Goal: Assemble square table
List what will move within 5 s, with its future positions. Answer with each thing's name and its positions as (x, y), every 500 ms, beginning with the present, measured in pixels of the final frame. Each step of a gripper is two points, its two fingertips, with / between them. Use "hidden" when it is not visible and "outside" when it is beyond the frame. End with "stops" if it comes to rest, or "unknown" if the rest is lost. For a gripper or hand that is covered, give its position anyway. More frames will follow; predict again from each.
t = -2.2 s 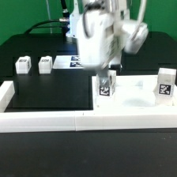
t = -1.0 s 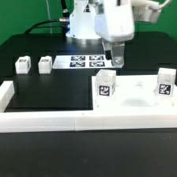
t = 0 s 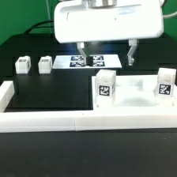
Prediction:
white square tabletop: (133, 95) (133, 95) (133, 95) (133, 95) (133, 95) (131, 95) (130, 94) (125, 92) (107, 87) (87, 84) (77, 86)
gripper: (92, 66)/(125, 66) (91, 69)/(125, 68) (82, 91)/(112, 91) (81, 94)/(111, 93) (80, 94)/(104, 94) (90, 94)/(94, 94) (91, 94)/(93, 94) (86, 92)/(89, 92) (78, 93)/(80, 92) (74, 95)/(75, 94) (81, 98)/(81, 97)

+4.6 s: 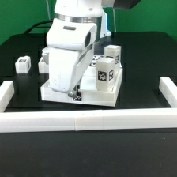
white square tabletop: (84, 83) (75, 87) (74, 88) (73, 90) (62, 94) (70, 96) (87, 96) (117, 94) (123, 95) (120, 95) (120, 95)
gripper: (73, 95)/(74, 94) (79, 98)/(79, 97) (91, 97)/(89, 96) (105, 98)/(102, 97) (99, 97)/(96, 97) (107, 93)/(104, 93) (123, 97)/(121, 96) (156, 96)/(153, 96) (159, 93)/(156, 92) (160, 95)/(144, 94) (161, 98)/(131, 94)

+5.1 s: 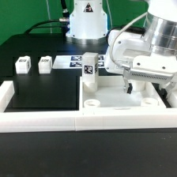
gripper: (161, 98)/(131, 94) (163, 86)/(132, 81) (138, 50)/(105, 39) (135, 50)/(104, 39) (84, 47)/(66, 33) (83, 46)/(74, 34) (47, 48)/(55, 38) (43, 48)/(58, 41) (27, 50)/(52, 46) (30, 51)/(56, 47) (25, 58)/(49, 55)

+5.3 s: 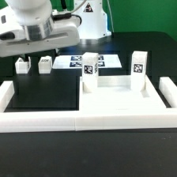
white table leg with tags: (45, 65) (45, 65) (45, 65) (46, 65) (47, 65) (48, 58) (46, 41) (47, 33) (53, 17) (66, 12) (103, 16)
gripper: (28, 60)/(52, 56) (30, 65)/(54, 60) (32, 67)/(55, 62) (37, 67)/(59, 62) (44, 66)/(54, 63) (45, 66)/(55, 63) (42, 47)/(53, 44) (40, 36)/(51, 33) outside (51, 0)/outside outside

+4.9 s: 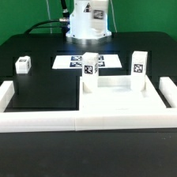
white table leg with tags: (99, 15) (121, 19) (125, 33) (149, 56) (153, 69) (151, 79) (151, 83) (153, 86) stops
gripper: outside outside (118, 12)/(135, 8) (148, 41)/(166, 38) (145, 47)/(162, 44) (146, 61)/(162, 58) (146, 66)/(162, 63) (146, 69)/(162, 66) (139, 71)/(169, 66) (137, 71)/(172, 66) (141, 64)/outside

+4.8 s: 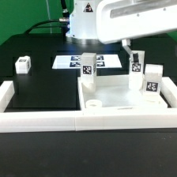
white square tabletop: (120, 95) (120, 95) (120, 95) (120, 95) (120, 95) (130, 95) (134, 95) stops
white table leg with tags: (152, 87) (152, 87) (152, 87) (152, 87) (152, 87) (160, 87) (166, 87) stops
gripper: (139, 62)/(175, 57) (136, 65)/(172, 59) (130, 64)/(167, 61) (137, 79)/(174, 78) (145, 81)/(170, 80) (151, 80)/(166, 82) (164, 79)/(170, 83) (166, 76)/(175, 83) (159, 76)/outside (155, 77)/outside (162, 78)/outside

